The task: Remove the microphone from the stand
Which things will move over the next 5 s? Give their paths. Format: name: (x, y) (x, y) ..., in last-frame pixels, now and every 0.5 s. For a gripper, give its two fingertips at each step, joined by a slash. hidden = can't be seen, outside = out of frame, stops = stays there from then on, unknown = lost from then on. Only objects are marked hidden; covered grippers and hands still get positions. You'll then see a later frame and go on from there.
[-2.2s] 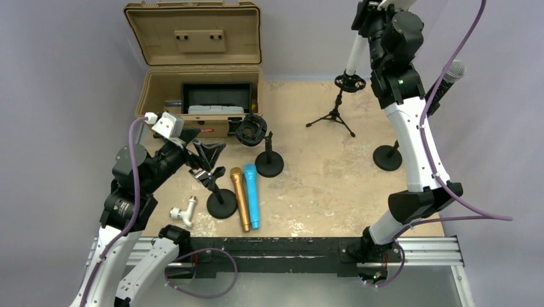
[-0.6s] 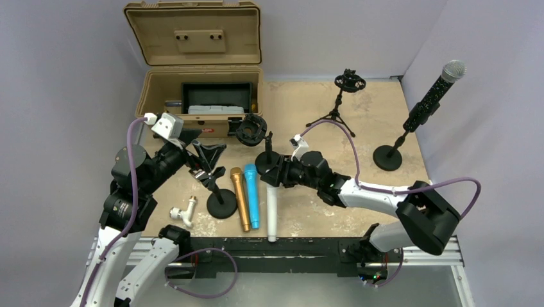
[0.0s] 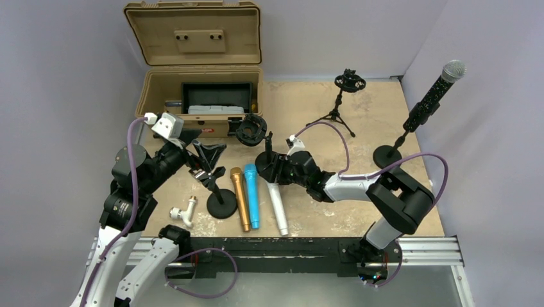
robot's right gripper: (262, 173)/(271, 173) (260, 175)/(273, 175) (270, 161)/(285, 159) (328, 125)/(342, 130) (336, 118)/(347, 124) (359, 104)/(375, 112) (337, 94)/(355, 103) (339, 77)/(348, 94) (340, 84)/(344, 97) (349, 81)/(352, 92) (347, 81)/(348, 84)

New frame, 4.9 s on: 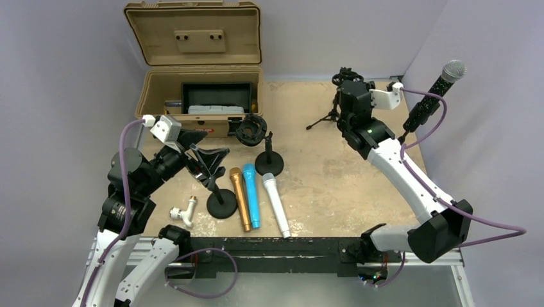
black tripod stand with shock mount: (339, 102) (334, 103) (318, 103) (303, 104) (306, 110) (312, 113) stops
robot's left gripper: (207, 132)/(228, 148) (207, 132)/(228, 148) (207, 132)/(228, 148) (208, 132)/(228, 148) (208, 132)/(229, 147) (209, 132)/(230, 147) (211, 132)/(231, 147) (209, 126)/(230, 139) (202, 100)/(226, 114) (202, 107)/(225, 122) (201, 106)/(224, 121)
robot's right gripper: (348, 82)/(349, 86) (338, 81)/(339, 83) (311, 80)/(312, 81) (299, 72)/(300, 73) (310, 89)/(311, 93) (317, 92)/(326, 105) (317, 133)/(335, 140) (301, 134)/(314, 139) (313, 118)/(322, 122) (311, 114)/(320, 116) (311, 111)/(318, 112)

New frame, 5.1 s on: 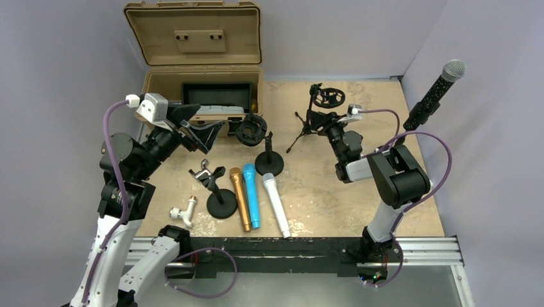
black tripod stand with shock mount: (315, 114) (315, 114) (315, 114) (315, 114) (315, 114) (315, 114) (315, 114) (313, 114) (306, 116) stops
robot's right gripper: (310, 111)/(317, 112) (309, 113)/(315, 113) (310, 113)/(314, 113) (305, 116)/(312, 116) (306, 116)/(311, 117) (307, 116)/(312, 117) (310, 116)/(311, 116) (306, 117)/(309, 118) (301, 117)/(305, 118) (291, 120)/(305, 122) (293, 119)/(300, 124)

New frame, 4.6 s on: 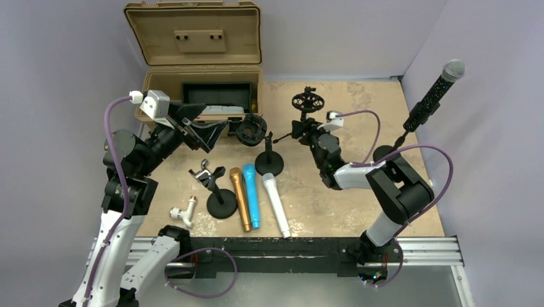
robot's left gripper: (206, 105)/(227, 119) (207, 105)/(227, 120) (206, 105)/(227, 120) (207, 105)/(227, 120) (207, 105)/(228, 119) (207, 105)/(228, 119) (208, 105)/(228, 119) (211, 106)/(230, 119) (213, 106)/(232, 120) (217, 107)/(236, 121) (221, 108)/(239, 122)
robot's right gripper: (294, 121)/(306, 124) (294, 117)/(300, 123) (301, 115)/(303, 119) (306, 112)/(308, 114) (311, 112)/(314, 113) (311, 115)/(321, 119) (305, 118)/(314, 121) (310, 120)/(325, 121) (372, 73)/(393, 85) (414, 83)/(438, 103) (418, 76)/(444, 97)

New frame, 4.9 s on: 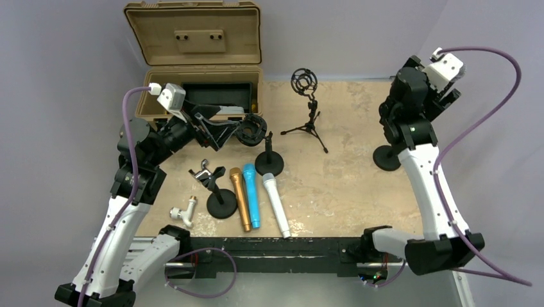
black microphone with silver mesh head: (436, 92) hidden hidden (388, 87) (360, 96) (324, 108) (318, 114) stops
black round-base stand with clip: (400, 141) (400, 141) (395, 139) (370, 136) (337, 141) (311, 148) (306, 150) stops
robot's left gripper: (220, 108)/(238, 122) (221, 108)/(239, 123) (221, 108)/(239, 123) (222, 109)/(240, 123) (235, 114)/(250, 129) (258, 126)/(268, 143) (281, 121)/(290, 141) (296, 117)/(299, 140) (308, 115)/(310, 139) (310, 124)/(310, 143) (309, 126)/(309, 138)
robot's right gripper: (418, 77)/(445, 98) (430, 74)/(455, 95) (425, 80)/(437, 88) (398, 82)/(411, 86) (338, 94)/(349, 89) (310, 112)/(318, 103) (304, 118)/(310, 107) stops

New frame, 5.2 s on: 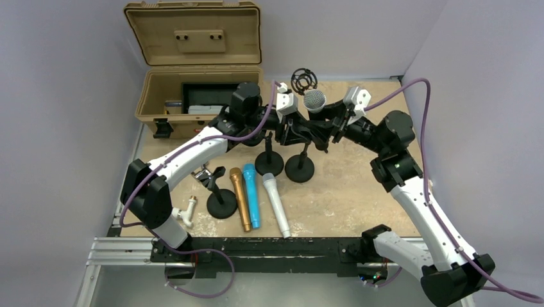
black microphone with silver mesh head: (318, 115) (318, 114) (318, 114) (318, 113) (318, 111) (325, 100) (379, 74) (362, 129) (339, 179) (332, 191) (332, 192)
robot's left gripper: (310, 126)/(310, 139) (307, 119)/(309, 142) (307, 122)/(308, 133) (306, 116)/(309, 137) (305, 123)/(307, 138) (307, 127)/(308, 136) (307, 125)/(310, 136) (294, 117)/(306, 139) (254, 95)/(276, 117) (216, 102)/(244, 119) (212, 101)/(241, 118)
robot's right gripper: (304, 119)/(310, 108) (304, 118)/(310, 108) (303, 118)/(309, 107) (304, 117)/(310, 106) (304, 116)/(310, 106) (308, 106)/(315, 95) (375, 43)/(388, 41) (352, 124)/(362, 127) (329, 177)/(337, 181) (328, 183)/(337, 191) (327, 176)/(340, 188)

